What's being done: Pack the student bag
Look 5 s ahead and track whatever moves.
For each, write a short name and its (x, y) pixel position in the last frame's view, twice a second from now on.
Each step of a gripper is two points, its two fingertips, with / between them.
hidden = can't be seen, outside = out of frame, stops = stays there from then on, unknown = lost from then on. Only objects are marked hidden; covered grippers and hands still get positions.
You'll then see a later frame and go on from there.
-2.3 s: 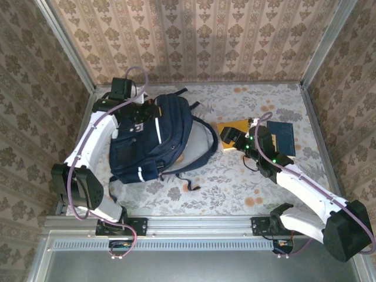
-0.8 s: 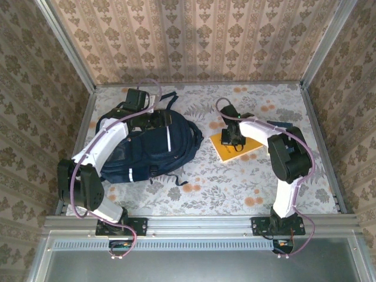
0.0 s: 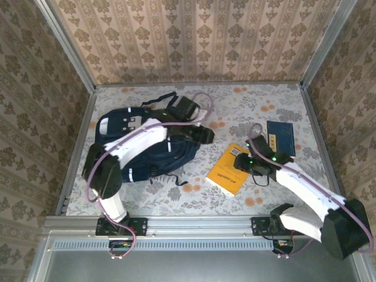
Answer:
yellow book: (231, 170) (231, 170) (230, 168) (230, 167) (229, 167) (224, 161) (220, 153) (218, 149) (215, 139) (212, 124) (211, 117)
left gripper: (211, 142)/(214, 135) (222, 158)/(225, 150) (221, 163)/(225, 155) (221, 164)/(225, 156) (220, 163)/(223, 155) (213, 151)/(215, 144) (211, 143)/(213, 136) (215, 141)/(216, 136) (213, 133)/(214, 129) (208, 119)/(208, 117) (205, 113)/(205, 111)
right gripper: (234, 165)/(237, 156) (247, 172)/(245, 166) (247, 171)/(242, 163) (244, 167)/(240, 159) (242, 165)/(239, 160) (236, 158)/(236, 155) (232, 150)/(233, 147) (231, 147)/(231, 144) (228, 147)/(229, 143) (223, 143)/(226, 138) (219, 130)/(222, 125)

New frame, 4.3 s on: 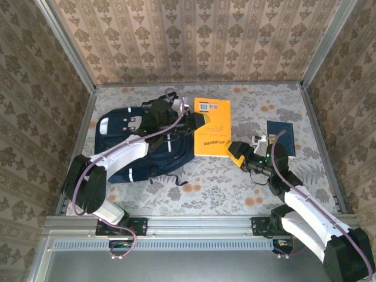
navy blue backpack: (146, 145) (146, 145) (146, 145) (146, 145) (148, 145) (155, 145) (161, 145) (171, 146) (178, 145) stops
yellow book: (212, 127) (211, 120) (209, 114) (219, 120) (234, 133) (236, 140) (239, 147) (247, 148) (237, 147) (219, 148) (204, 146)
left gripper: (209, 122)/(210, 119) (206, 116)/(206, 113) (203, 111)/(203, 109) (191, 112)/(190, 108) (178, 117)/(175, 111) (185, 125)/(184, 118) (193, 133)/(192, 126) (200, 137)/(201, 132) (191, 127)/(192, 124) (184, 120)/(184, 118) (186, 120)/(186, 118)
right gripper: (225, 149)/(227, 143) (221, 135)/(223, 130) (218, 123)/(220, 121) (227, 130)/(229, 128) (240, 142)/(242, 139) (243, 148)/(244, 145) (245, 154)/(247, 151) (251, 155)/(253, 152) (245, 153)/(246, 150) (228, 150)/(229, 147) (211, 145)/(213, 143)

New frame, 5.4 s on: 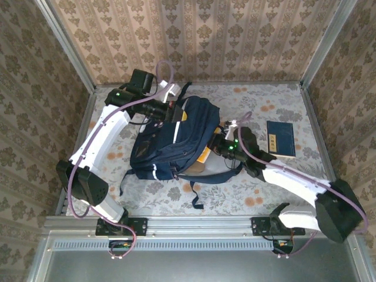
navy blue backpack: (181, 143) (182, 142) (176, 137) (177, 137) (169, 141) stops
blue book with yellow label: (281, 139) (281, 139) (281, 139) (281, 139) (281, 139) (281, 139) (272, 145) (262, 151) (257, 155) stops
left gripper: (186, 118)/(187, 115) (187, 115)/(187, 113) (181, 110)/(181, 109) (178, 115)/(178, 113) (184, 130)/(185, 123) (179, 124)/(179, 116) (203, 129)/(204, 121) (227, 134)/(230, 126) (242, 140)/(246, 132) (245, 147)/(249, 139) (244, 150)/(248, 142)
right gripper: (204, 141)/(206, 139) (189, 138)/(190, 136) (184, 140)/(187, 134) (211, 133)/(215, 126) (255, 142)/(261, 137) (271, 140)/(276, 143) (270, 147)/(272, 146) (269, 154)/(268, 150) (268, 158)/(266, 151) (269, 155)/(267, 148) (266, 151)/(264, 145)

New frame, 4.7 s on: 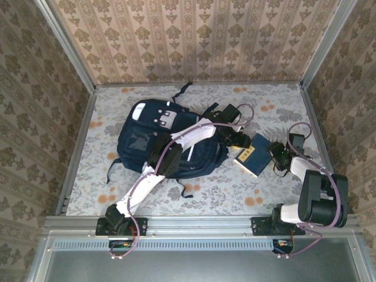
blue book with yellow label: (257, 155) (257, 150) (257, 145) (244, 133) (220, 133) (216, 132) (212, 122) (209, 115) (209, 114) (209, 114) (215, 117)
left gripper: (246, 150)/(250, 142) (243, 150)/(247, 142) (240, 149)/(244, 142) (224, 124)/(226, 116) (211, 132)/(212, 130) (210, 133)/(210, 130) (207, 124)/(207, 122) (204, 118)/(204, 115) (204, 118)/(205, 115) (204, 118)/(205, 116) (202, 119)/(202, 116)
right gripper: (270, 154)/(267, 146) (264, 149)/(262, 144) (258, 145)/(258, 141) (243, 132)/(244, 129) (220, 133)/(220, 131) (216, 132)/(217, 130) (213, 137)/(214, 134) (210, 141)/(212, 136) (211, 136)/(212, 132) (211, 132)/(213, 128) (216, 131)/(218, 128)

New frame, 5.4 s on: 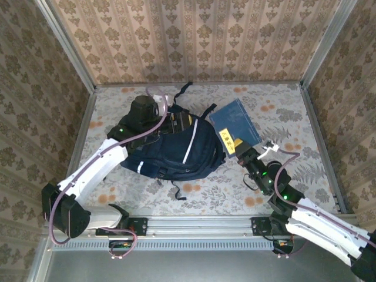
navy blue backpack: (167, 142) (167, 142) (167, 142) (169, 142) (171, 143) (172, 144) (173, 143) stops
blue book with yellow label: (235, 128) (240, 141) (243, 147) (239, 148) (220, 150) (202, 151) (190, 141) (180, 142) hidden hidden hidden
left gripper: (191, 125)/(191, 118) (196, 138)/(198, 130) (199, 147)/(201, 141) (195, 139)/(196, 136) (179, 126)/(179, 123) (174, 121)/(175, 119) (172, 119)/(173, 117) (173, 118)/(173, 115) (175, 116)/(175, 114) (178, 118)/(178, 115) (181, 119)/(181, 116)
right gripper: (234, 142)/(236, 139) (239, 154)/(241, 151) (241, 159)/(243, 157) (240, 160)/(241, 157) (224, 161)/(225, 159) (205, 156)/(207, 154) (192, 145)/(193, 143) (182, 147)/(183, 144) (182, 148)/(184, 143) (192, 146)/(195, 140) (203, 145)/(207, 138)

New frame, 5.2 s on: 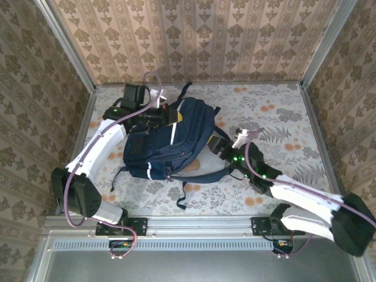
left gripper: (182, 120)/(182, 116) (200, 130)/(199, 124) (202, 124)/(200, 117) (190, 110)/(186, 103) (168, 110)/(164, 103) (165, 111)/(160, 105) (162, 112)/(157, 106) (161, 112)/(156, 106) (161, 112)/(156, 106) (161, 113)/(156, 106) (159, 115)/(156, 109)
right gripper: (207, 144)/(212, 137) (221, 161)/(223, 154) (205, 175)/(205, 167) (189, 180)/(188, 173) (187, 178)/(186, 172) (185, 179)/(184, 173) (184, 180)/(183, 174) (185, 180)/(184, 175) (185, 177)/(185, 173) (186, 174)/(186, 172) (192, 173)/(192, 170)

